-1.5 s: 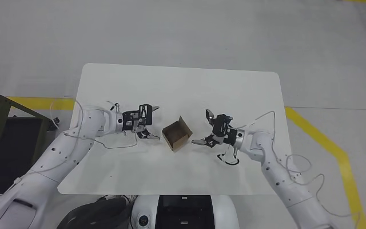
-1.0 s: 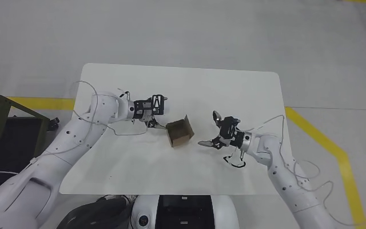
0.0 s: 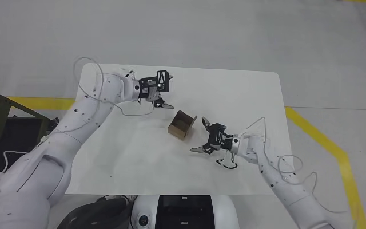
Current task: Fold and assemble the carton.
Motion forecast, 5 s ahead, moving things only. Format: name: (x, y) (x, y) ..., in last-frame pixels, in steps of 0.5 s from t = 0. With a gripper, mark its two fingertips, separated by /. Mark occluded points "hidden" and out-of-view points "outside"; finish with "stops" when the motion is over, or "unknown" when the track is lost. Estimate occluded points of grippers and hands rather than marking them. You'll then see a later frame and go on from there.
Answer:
robot's left gripper: (171, 76)/(172, 109) (151, 77)/(158, 113) (145, 81)/(153, 117) (141, 81)/(151, 116) (150, 97)/(153, 133) (162, 107)/(157, 144) (172, 107)/(164, 142) (176, 108)/(167, 143) (175, 107)/(168, 142) (175, 112)/(169, 141) (171, 113)/(167, 137)
robot's right gripper: (190, 152)/(198, 120) (181, 146)/(192, 116) (177, 144)/(190, 116) (176, 137)/(184, 119) (181, 132)/(188, 111) (182, 140)/(188, 117) (178, 142)/(184, 119) (177, 141)/(184, 118) (177, 140)/(183, 117) (175, 140)/(182, 117) (179, 144)/(189, 111)

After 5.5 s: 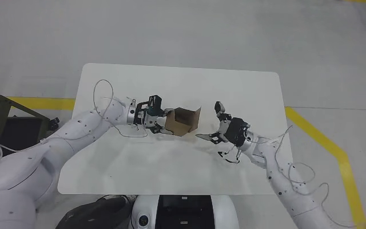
small brown cardboard carton: (182, 121) (187, 122) (187, 122) (183, 125) (178, 126) (176, 126) (176, 126) (176, 126) (177, 126) stops
robot's left gripper: (175, 112)/(173, 134) (179, 111)/(177, 134) (180, 112)/(178, 134) (175, 116)/(175, 138) (171, 117)/(172, 140) (164, 111)/(167, 143) (150, 104)/(156, 136) (158, 102)/(162, 136) (171, 107)/(171, 141) (173, 106)/(174, 132) (174, 108)/(175, 132)
robot's right gripper: (195, 137)/(212, 104) (196, 140)/(214, 105) (199, 139)/(216, 106) (202, 137)/(219, 107) (195, 137)/(212, 109) (182, 168)/(193, 126) (172, 160)/(185, 121) (182, 139)/(197, 109) (186, 137)/(201, 109) stops

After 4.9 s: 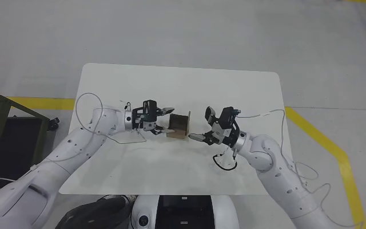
small brown cardboard carton: (178, 126) (179, 127) (180, 127) (179, 127) (176, 127) (172, 126) (170, 126) (171, 127) (175, 127) (179, 127) (182, 127)
robot's left gripper: (173, 108)/(174, 133) (176, 114)/(176, 130) (176, 114)/(176, 131) (176, 114)/(177, 130) (178, 115)/(178, 129) (177, 115)/(177, 128) (165, 106)/(167, 119) (157, 104)/(160, 115) (166, 115)/(168, 127) (170, 119)/(173, 132) (174, 115)/(176, 127)
robot's right gripper: (188, 138)/(202, 110) (188, 138)/(201, 111) (188, 129)/(203, 107) (188, 123)/(195, 113) (181, 130)/(190, 117) (175, 130)/(187, 115) (174, 127)/(187, 112) (175, 128)/(188, 112) (177, 124)/(191, 107) (180, 121)/(198, 103) (191, 117)/(210, 100)

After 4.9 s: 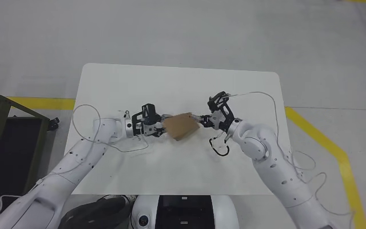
small brown cardboard carton: (181, 127) (185, 129) (186, 129) (186, 130) (184, 133) (180, 138) (181, 137) (182, 133) stops
robot's left gripper: (173, 116)/(175, 128) (182, 112)/(183, 123) (179, 103)/(181, 114) (164, 106)/(169, 134) (157, 113)/(163, 145) (167, 124)/(170, 155) (172, 126)/(177, 157) (168, 115)/(177, 144) (170, 123)/(174, 154) (171, 131)/(171, 163) (162, 114)/(167, 146)
robot's right gripper: (188, 118)/(207, 101) (193, 119)/(212, 104) (194, 121)/(213, 105) (195, 120)/(215, 103) (193, 131)/(212, 111) (192, 140)/(213, 118) (191, 140)/(212, 119) (191, 140)/(212, 120) (191, 136)/(213, 115) (191, 127)/(213, 108) (195, 125)/(217, 107)

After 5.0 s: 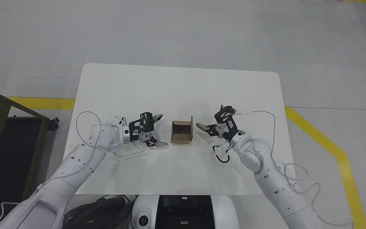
robot's left gripper: (162, 114)/(167, 146) (168, 119)/(167, 151) (174, 118)/(172, 149) (175, 118)/(173, 148) (177, 120)/(175, 145) (176, 120)/(175, 145) (177, 121)/(176, 144) (176, 120)/(174, 146) stops
robot's right gripper: (195, 125)/(217, 107) (196, 125)/(218, 107) (197, 126)/(219, 107) (197, 126)/(219, 108) (197, 125)/(220, 107) (195, 130)/(216, 108) (183, 134)/(206, 111) (179, 133)/(203, 109) (179, 132)/(201, 110) (196, 133)/(207, 113) (196, 134)/(206, 120)

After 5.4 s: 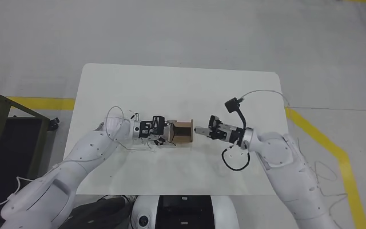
robot's right gripper: (194, 131)/(205, 121) (191, 129)/(205, 127) (183, 130)/(195, 128) (175, 133)/(190, 128) (173, 131)/(193, 126) (189, 127)/(195, 127) (185, 129)/(193, 128) (180, 130)/(190, 127) (181, 128)/(191, 125) (179, 130)/(189, 126) (179, 131)/(188, 128)

